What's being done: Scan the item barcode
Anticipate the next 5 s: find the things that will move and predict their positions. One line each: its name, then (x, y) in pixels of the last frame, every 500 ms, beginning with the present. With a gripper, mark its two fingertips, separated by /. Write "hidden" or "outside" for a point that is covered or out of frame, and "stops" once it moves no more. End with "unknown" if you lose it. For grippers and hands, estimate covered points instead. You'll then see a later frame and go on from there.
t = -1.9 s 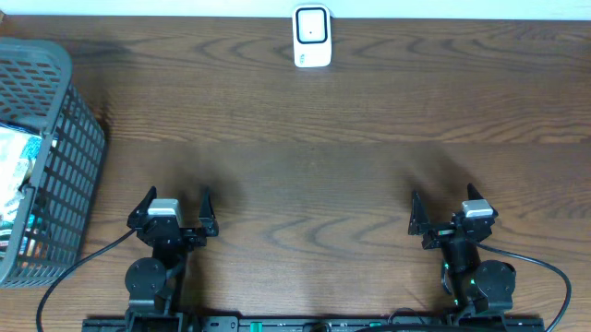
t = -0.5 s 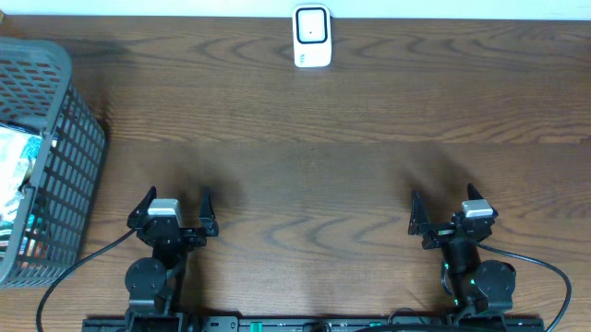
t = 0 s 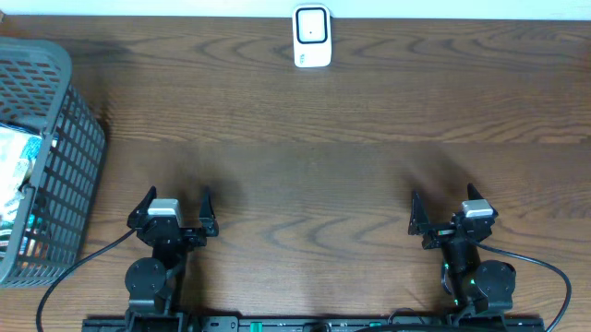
robot's left gripper: (156, 189)/(205, 188) (155, 178)/(206, 181) (117, 189)/(188, 196) (128, 74)/(200, 96) (76, 31)/(147, 35) outside outside outside/(2, 121) outside/(33, 139) (13, 171)/(61, 164) (5, 174)/(54, 174)

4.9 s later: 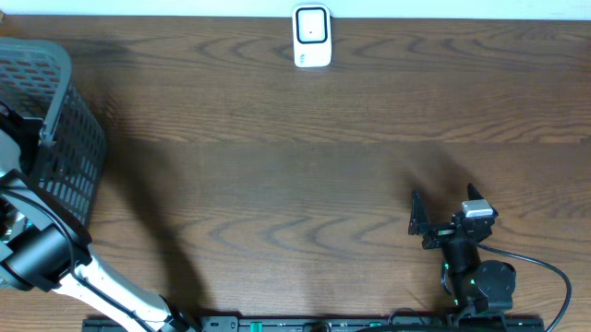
white snack bag with blue edges: hidden hidden hidden hidden hidden hidden (252, 61) (307, 113) (314, 123) stops
robot's left gripper: (10, 176)/(58, 176) (2, 171)/(30, 172) (12, 171)/(14, 171) outside outside outside (270, 40)/(271, 40) (301, 98)/(313, 95) (297, 82)/(323, 80) (301, 63)/(303, 64) (314, 110)/(316, 110)

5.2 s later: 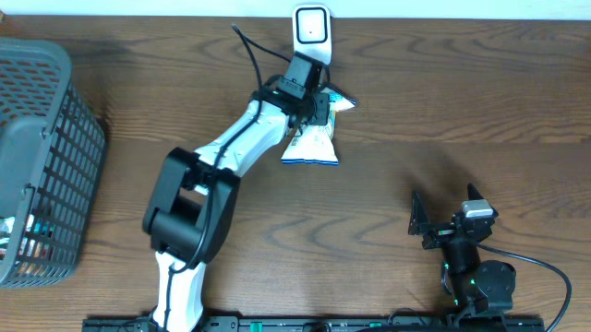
white snack bag with blue edges: (317, 124) (317, 124) (330, 134) (330, 134) (331, 135) (334, 138) (334, 138) (333, 134) stops
robot's left gripper: (315, 103)/(317, 103) (308, 98)/(310, 98) (321, 128)/(323, 128) (317, 101)/(318, 101) (331, 143)/(332, 143) (322, 123)/(324, 123) (345, 127)/(346, 128) (332, 116)/(333, 116) (299, 95)/(300, 95) (368, 124)/(369, 124) (357, 117)/(359, 117)

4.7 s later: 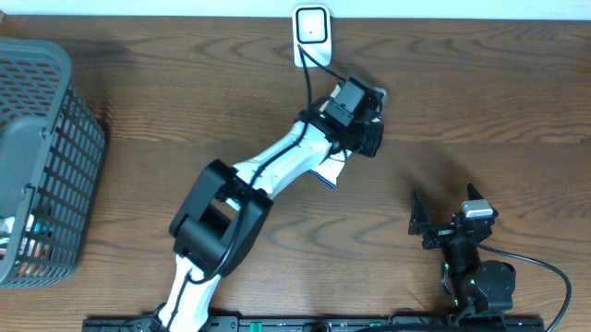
white snack bag with blue edges: (333, 135) (328, 131) (323, 128) (323, 128) (320, 134) (319, 136) (322, 135) stops
robot's left gripper: (375, 137)/(376, 137) (347, 107)/(349, 107) (331, 96)/(332, 96) (326, 123)/(328, 124) (316, 144)/(317, 145) (313, 82)/(315, 83) (322, 106)/(323, 106) (329, 95)/(334, 96) (256, 24)/(304, 39) outside outside

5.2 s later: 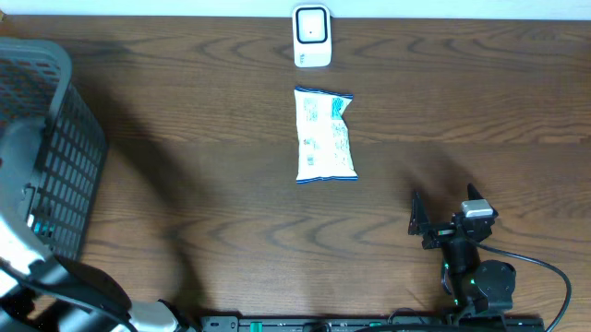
small teal packet: (31, 224) (31, 224) (31, 224) hidden hidden (35, 221) (33, 211) stops
robot's left gripper: outside outside (14, 228)/(15, 181) (18, 233)/(15, 188) (33, 236)/(32, 199) (29, 225)/(29, 205) outside (18, 225)/(20, 187) (14, 208)/(40, 170) outside/(35, 191) (14, 217)/(56, 194)

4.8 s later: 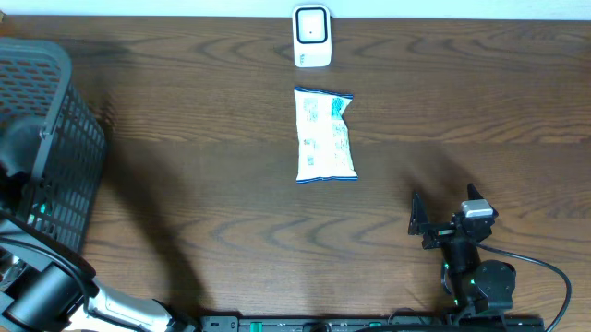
small teal packet: (33, 208) hidden hidden hidden hidden hidden (112, 41) (237, 93) (265, 106) stops
robot's left gripper: (9, 223)/(50, 195) (10, 214)/(53, 192) (22, 214)/(56, 196) (26, 208)/(45, 197) outside outside (150, 31)/(167, 24) (234, 98)/(251, 92) (262, 107)/(280, 106) (253, 102)/(279, 101) (221, 43)/(254, 48)

